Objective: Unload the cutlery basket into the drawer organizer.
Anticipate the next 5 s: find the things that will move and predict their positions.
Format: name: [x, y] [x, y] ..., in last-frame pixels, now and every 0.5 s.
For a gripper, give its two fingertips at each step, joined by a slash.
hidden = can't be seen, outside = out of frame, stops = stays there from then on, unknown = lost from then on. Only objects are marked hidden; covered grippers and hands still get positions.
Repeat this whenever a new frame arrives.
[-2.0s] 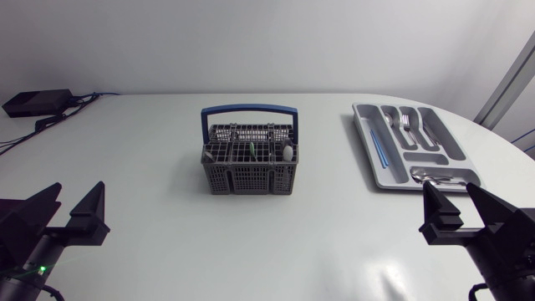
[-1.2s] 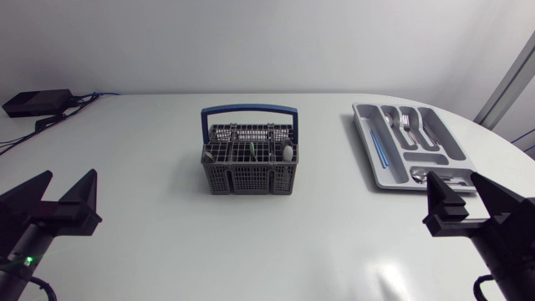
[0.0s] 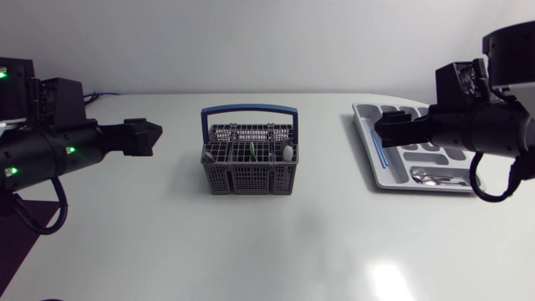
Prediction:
white spoon: [287, 163] [287, 163] [287, 163] [287, 163] [287, 163] [287, 163] [287, 163] [287, 161] [288, 158] [289, 155] [314, 150]
robot's left gripper: [126, 137]/[166, 136] [144, 144]/[182, 147] [158, 141]/[193, 150] [169, 144]/[199, 153] [180, 150]/[207, 165] [182, 156]/[209, 173] [186, 158]/[212, 174] [187, 161]/[212, 178] [188, 162]/[214, 180] stops
robot's right gripper: [372, 129]/[414, 125] [336, 130]/[372, 122] [306, 147]/[339, 137] [289, 154]/[322, 145] [279, 153]/[307, 146] [279, 154]/[299, 150] [281, 154]/[293, 151] [283, 158]/[293, 156] [284, 159]/[287, 159] [286, 150]/[287, 150] [295, 124]/[295, 124]

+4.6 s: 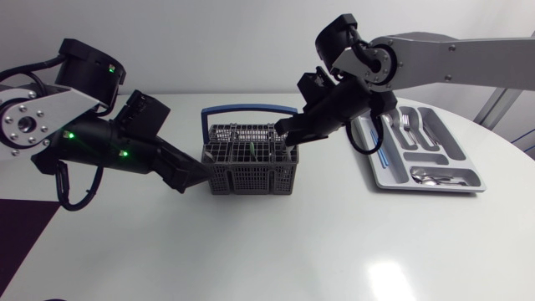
white spoon: [289, 154] [320, 149] [351, 145] [388, 146] [429, 154] [447, 163] [447, 176] stops
robot's left gripper: [189, 165]/[215, 183] [190, 167]/[216, 185] [186, 165]/[213, 180] [180, 162]/[211, 165] [188, 165]/[220, 162] [190, 164]/[222, 150] [185, 169]/[218, 150] [183, 167]/[217, 145] [184, 168]/[212, 148] [193, 168]/[213, 155] [202, 162]/[212, 156]
robot's right gripper: [288, 146]/[288, 146] [299, 120]/[299, 120] [346, 119]/[347, 119] [391, 135]/[391, 135] [428, 144]/[428, 144] [446, 154]/[446, 154] [441, 169]/[460, 162] [420, 160]/[456, 145] [377, 158]/[413, 141] [343, 166]/[378, 147] [330, 173]/[364, 153]

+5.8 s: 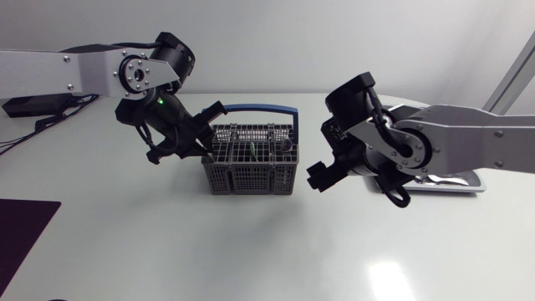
small metal spoon: [212, 166] [212, 166] [212, 166] [210, 167] [209, 167] [208, 165] [206, 160] [201, 148] [198, 152] [216, 171] [230, 177]
robot's left gripper: [208, 158]/[212, 155] [211, 155]/[212, 154] [209, 159]/[210, 158] [209, 160]/[210, 159] [205, 160]/[206, 160] [206, 159]/[206, 158] [204, 152]/[205, 151] [199, 139]/[199, 138] [192, 140]/[193, 138] [213, 164]/[214, 163] [231, 175]/[232, 174]
robot's right gripper: [321, 174]/[354, 154] [319, 175]/[352, 155] [318, 174]/[351, 155] [318, 176]/[351, 156] [318, 177]/[351, 157] [317, 178]/[349, 158] [317, 179]/[349, 159] [317, 179]/[349, 159] [316, 179]/[348, 159] [297, 187]/[324, 157] [265, 200]/[292, 163]

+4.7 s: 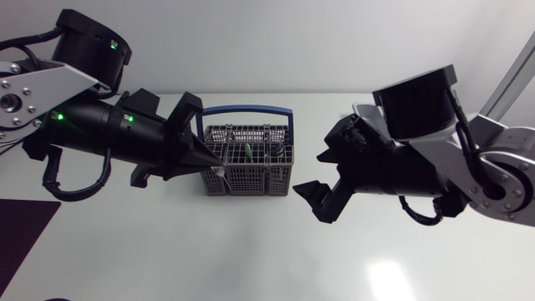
small metal spoon: [223, 177] [233, 177] [239, 174] [239, 171] [239, 170] [238, 170] [238, 170] [293, 166] [347, 163] [398, 158] [420, 151]
robot's left gripper: [221, 172]/[222, 171] [233, 172]/[234, 170] [236, 167]/[237, 166] [236, 164]/[237, 162] [235, 163]/[236, 162] [236, 162]/[237, 160] [230, 171]/[242, 150] [200, 182]/[225, 151] [184, 164]/[217, 141] [189, 162]/[224, 144] [192, 161]/[228, 146]
robot's right gripper: [292, 192]/[318, 160] [257, 199]/[284, 161] [245, 199]/[270, 166] [236, 185]/[255, 163] [238, 178]/[246, 168] [239, 176]/[241, 173] [238, 175]/[238, 175] [255, 176]/[255, 176] [328, 167]/[328, 167] [391, 171]/[391, 171] [427, 162]/[427, 162]

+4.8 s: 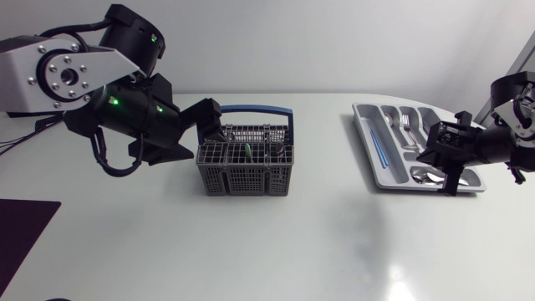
small metal spoon: [420, 151] hidden hidden hidden [436, 178] stops
robot's left gripper: [192, 161]/[227, 145] [192, 162]/[228, 147] [194, 164]/[231, 151] [208, 171]/[246, 163] [225, 168]/[264, 161] [233, 163]/[272, 160] [232, 161]/[270, 161] [214, 168]/[248, 176] [203, 172]/[234, 185] [202, 167]/[231, 182] [195, 170]/[222, 187]
robot's right gripper: [416, 163]/[416, 163] [439, 173]/[439, 173] [443, 172]/[443, 168] [449, 175]/[451, 160] [423, 166]/[434, 141] [380, 169]/[398, 141] [332, 173]/[355, 152] [284, 153]/[311, 138] [252, 144]/[280, 134] [238, 149]/[268, 139] [235, 148]/[265, 141]

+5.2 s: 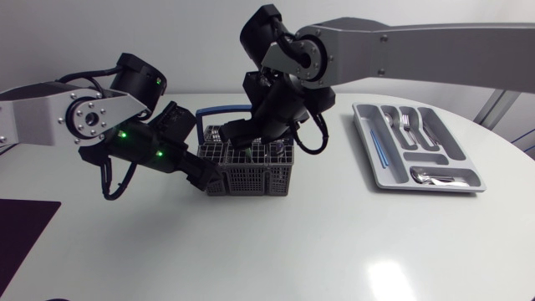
light green spoon: [250, 162] [250, 162] [250, 162] [250, 162] [250, 162] [251, 160] [252, 149] [260, 131] [311, 109] [404, 141] [450, 161]
robot's left gripper: [196, 169]/[223, 186] [193, 173]/[219, 189] [192, 175]/[218, 192] [192, 174]/[218, 191] [192, 178]/[218, 195] [192, 180]/[217, 199] [193, 183]/[218, 202] [193, 182]/[218, 201] [202, 184]/[231, 200] [230, 170]/[264, 180] [235, 170]/[270, 179]
robot's right gripper: [236, 151]/[263, 144] [236, 156]/[257, 150] [238, 150]/[253, 146] [242, 152]/[250, 150] [248, 154]/[251, 153] [249, 151]/[250, 151] [247, 137]/[248, 137] [252, 121]/[253, 121] [319, 91]/[320, 91] [420, 134]/[421, 134] [453, 156]/[454, 155]

